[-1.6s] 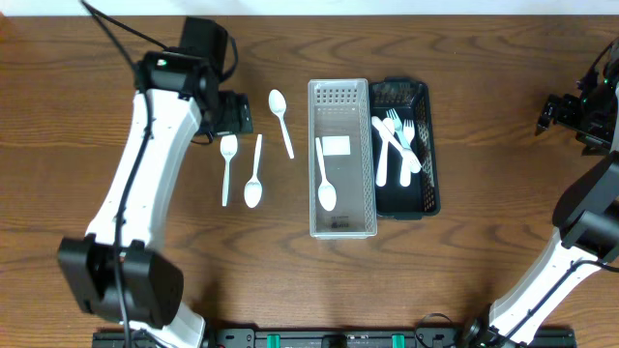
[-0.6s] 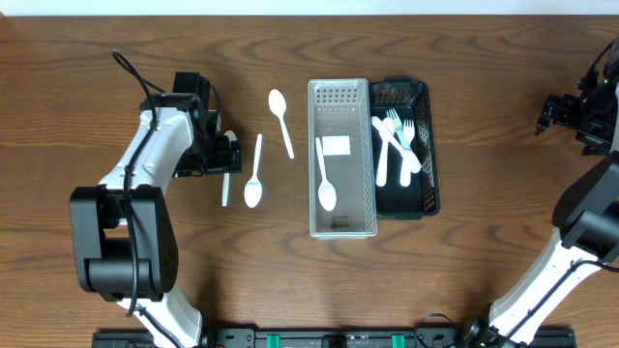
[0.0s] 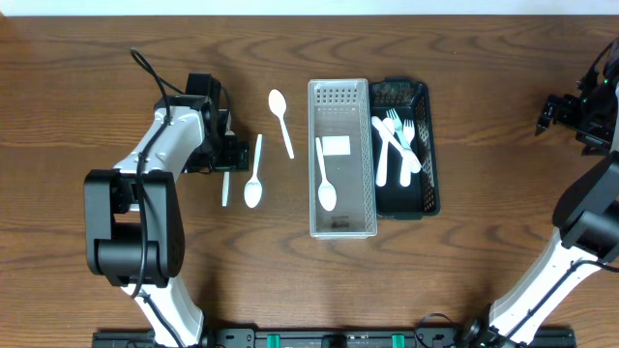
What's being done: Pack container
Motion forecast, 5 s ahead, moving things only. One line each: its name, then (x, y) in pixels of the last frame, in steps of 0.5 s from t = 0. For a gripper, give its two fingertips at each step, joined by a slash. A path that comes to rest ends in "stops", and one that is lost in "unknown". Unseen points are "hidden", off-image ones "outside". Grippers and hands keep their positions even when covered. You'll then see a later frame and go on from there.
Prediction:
white plastic spoon: (228, 166) (226, 167) (224, 168) (232, 119) (312, 137) (345, 176) (341, 187) stops
robot's left gripper: (200, 169)/(242, 168) (202, 173)/(244, 173) (222, 175)/(223, 175) (223, 132)/(224, 132) (327, 131)/(334, 132) (301, 123)/(337, 127) (220, 138)/(258, 140) (228, 156)/(263, 159) (232, 167)/(266, 170) (238, 167)/(271, 169) (239, 168)/(270, 170)

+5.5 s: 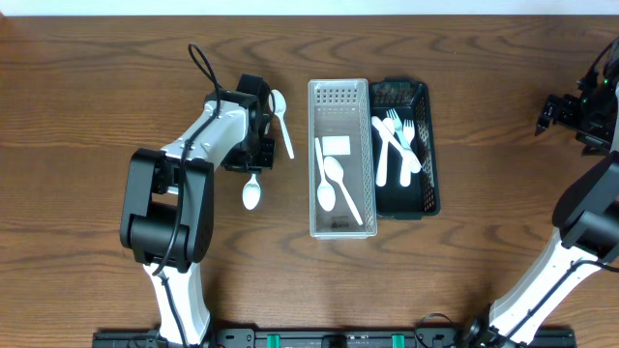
white plastic spoon: (253, 177) (265, 134) (296, 145) (329, 165) (353, 179) stops
white plastic spoon: (281, 120) (281, 120) (281, 120) (281, 120) (281, 120) (281, 120) (281, 120) (281, 120) (281, 120) (278, 120) (269, 122)
robot's left gripper: (253, 171)/(255, 171) (260, 134)/(261, 134) (328, 137)/(341, 139) (306, 101)/(350, 107) (231, 103)/(276, 94) (237, 124)/(279, 115) (246, 128)/(287, 119) (246, 130)/(286, 120) (247, 130)/(287, 120) (246, 135)/(285, 125) (261, 131)/(270, 129)

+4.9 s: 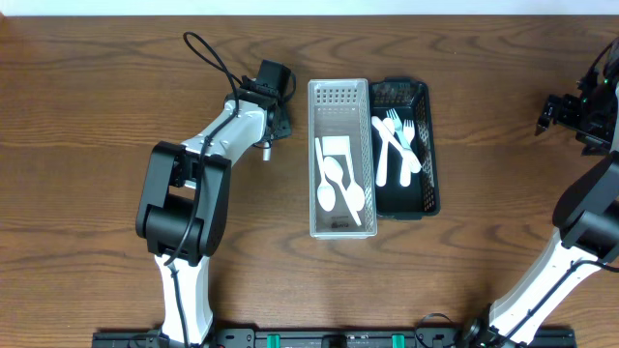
white plastic spoon: (269, 122) (268, 121) (265, 102) hidden (330, 188) stops
robot's left gripper: (259, 131)/(272, 128) (265, 130)/(266, 129) (263, 106)/(264, 106) (329, 129)/(334, 129) (306, 120)/(355, 124) (184, 130)/(242, 123) (124, 257)/(189, 246) (96, 346)/(156, 342) (131, 257)/(197, 266) (167, 202)/(225, 224) (166, 189)/(222, 204)

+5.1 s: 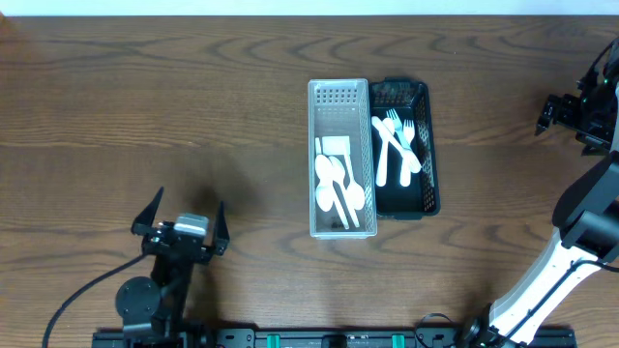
robot's left gripper: (164, 189)/(219, 201) (148, 200)/(202, 196) stops
robot's right gripper: (539, 133)/(585, 152) (539, 133)/(585, 151) (539, 133)/(585, 151) (539, 133)/(585, 152) (543, 123)/(590, 142) (552, 76)/(606, 92) (499, 130)/(568, 132) (473, 170)/(535, 169) (460, 184)/(516, 183) (451, 193)/(503, 192) (451, 193)/(503, 192)

